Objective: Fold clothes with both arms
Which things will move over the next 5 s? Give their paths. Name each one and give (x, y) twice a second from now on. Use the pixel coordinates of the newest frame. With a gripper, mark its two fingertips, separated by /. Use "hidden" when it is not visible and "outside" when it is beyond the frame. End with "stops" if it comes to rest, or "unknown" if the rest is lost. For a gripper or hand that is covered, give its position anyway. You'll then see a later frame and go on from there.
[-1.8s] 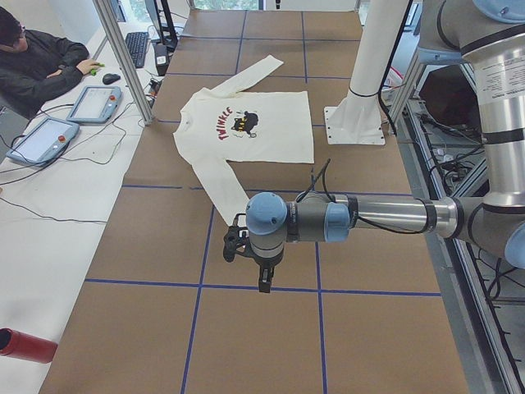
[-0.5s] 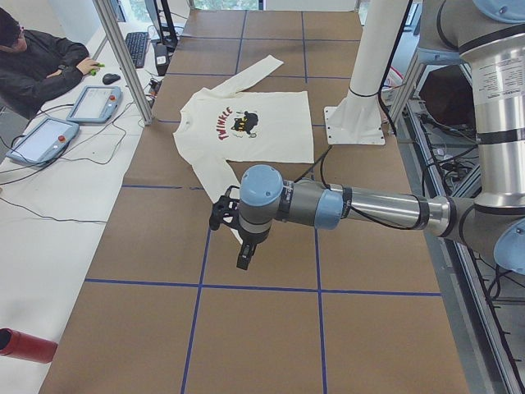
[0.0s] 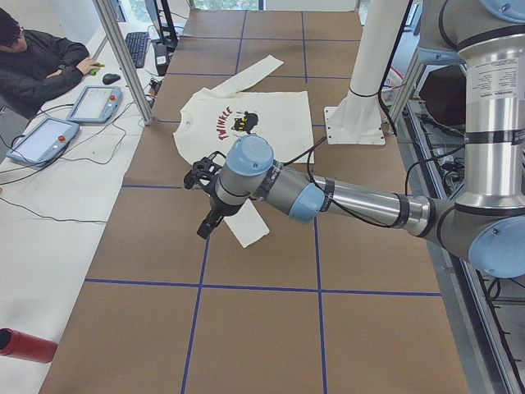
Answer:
robot's right gripper: (253, 0)/outside (259, 18)/(257, 12) (262, 45)/(261, 40) (265, 53)/(264, 49) (269, 55)/(268, 52) (270, 57)/(269, 54) (270, 58)/(269, 55) (269, 57)/(269, 56) (266, 54)/(266, 54) (252, 54)/(252, 54) (229, 54)/(229, 54)

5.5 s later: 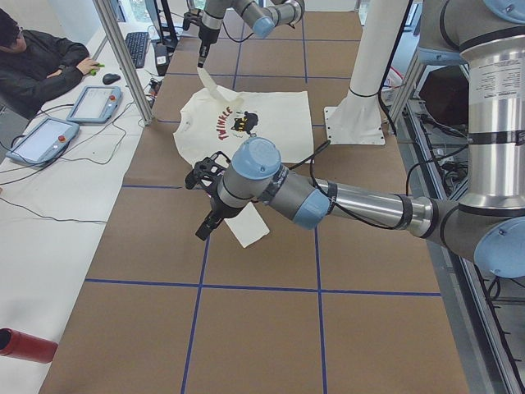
robot's left gripper: (203, 235)/(222, 212) (203, 237)/(222, 214) (203, 238)/(222, 215) (203, 241)/(222, 217) (201, 238)/(219, 213) (208, 215)/(226, 192) (232, 222)/(248, 202) (251, 231)/(265, 213) (261, 236)/(273, 221) (259, 238)/(270, 225) (258, 237)/(267, 226)
robot's right gripper: (200, 67)/(200, 67) (206, 111)/(206, 110) (212, 125)/(212, 125) (209, 127)/(210, 122) (196, 114)/(201, 102) (194, 71)/(195, 59) (201, 42)/(198, 32) (220, 21)/(215, 14) (231, 17)/(226, 10) stops

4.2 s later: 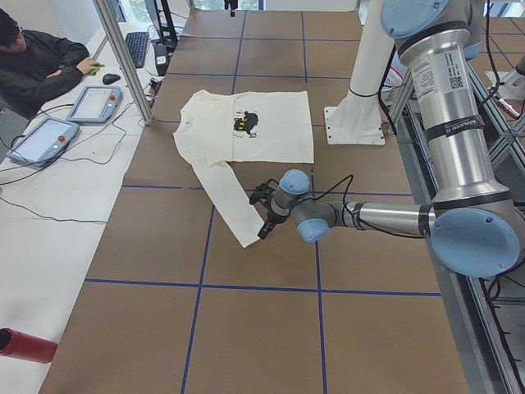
cream long-sleeve shirt with cat print: (237, 141) (237, 141) (237, 141) (237, 139) (239, 134) (240, 131) (242, 129) stops
robot's left gripper: (262, 237)/(274, 222) (258, 239)/(269, 226) (260, 233)/(264, 228) (253, 213)/(253, 213) (218, 171)/(218, 171) (201, 114)/(201, 114) (206, 84)/(207, 83) (219, 91)/(219, 91) (223, 89)/(223, 89) (222, 81)/(224, 76) (218, 90)/(225, 78)

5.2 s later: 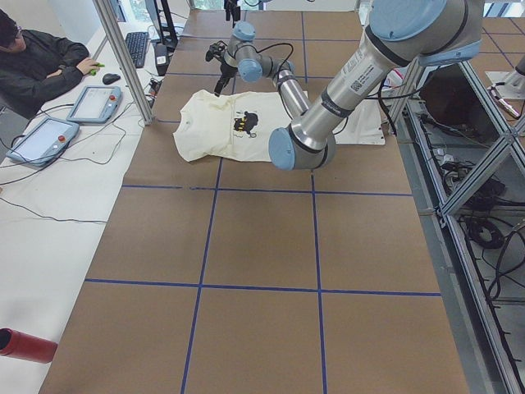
robot's left gripper: (217, 96)/(226, 84) (217, 111)/(230, 99) (226, 126)/(238, 113) (248, 140)/(254, 122) (280, 152)/(279, 138) (300, 160)/(298, 149) (312, 162)/(310, 153) (314, 163)/(312, 155) (314, 163)/(312, 156) stops
robot's right gripper: (234, 29)/(228, 22) (228, 60)/(223, 50) (243, 76)/(241, 67) (277, 79)/(277, 72) (288, 81)/(290, 78) stops

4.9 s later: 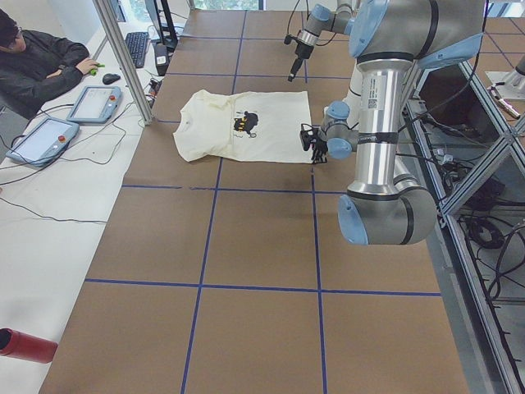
cream long-sleeve shirt with cat print: (244, 126) (244, 126) (244, 126) (244, 126) (244, 126) (244, 126) (244, 125) (244, 125) (244, 124) (253, 122) (264, 120)
robot's left gripper: (314, 164)/(313, 159) (314, 163)/(313, 161) (313, 158)/(313, 157) (311, 148)/(311, 147) (311, 146)/(311, 146) (311, 145)/(311, 145) (311, 145)/(311, 145) (311, 145)/(311, 144) (312, 141)/(312, 141) (327, 113)/(327, 113) (325, 103)/(325, 103)
robot's right gripper: (289, 81)/(291, 78) (288, 81)/(291, 78) (291, 86)/(295, 82) (299, 89)/(302, 85) (304, 92)/(307, 87) (304, 94)/(307, 89) (302, 94)/(305, 90) (303, 93)/(303, 92) (302, 90)/(302, 90) (310, 64)/(310, 64) (307, 52)/(307, 52)

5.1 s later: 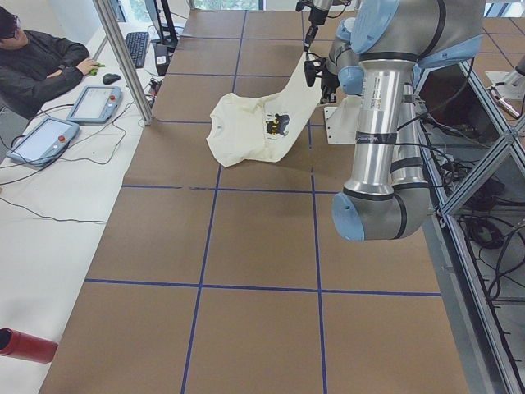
cream long-sleeve shirt with cat print: (265, 120) (258, 122) (251, 125) (244, 127) stops
robot's left gripper: (322, 103)/(322, 103) (285, 111)/(285, 110) (251, 119)/(251, 119) (227, 137)/(227, 137) (216, 157)/(216, 157) (216, 159)/(216, 159) (220, 154)/(224, 142) (251, 152)/(254, 135) (270, 161)/(269, 147) (274, 166)/(273, 153) (277, 165)/(277, 155)
robot's right gripper: (305, 52)/(305, 52) (274, 59)/(274, 59) (249, 62)/(249, 62) (233, 75)/(233, 75) (225, 88)/(225, 88) (225, 89)/(226, 89) (223, 88)/(228, 80) (226, 85)/(231, 75) stops

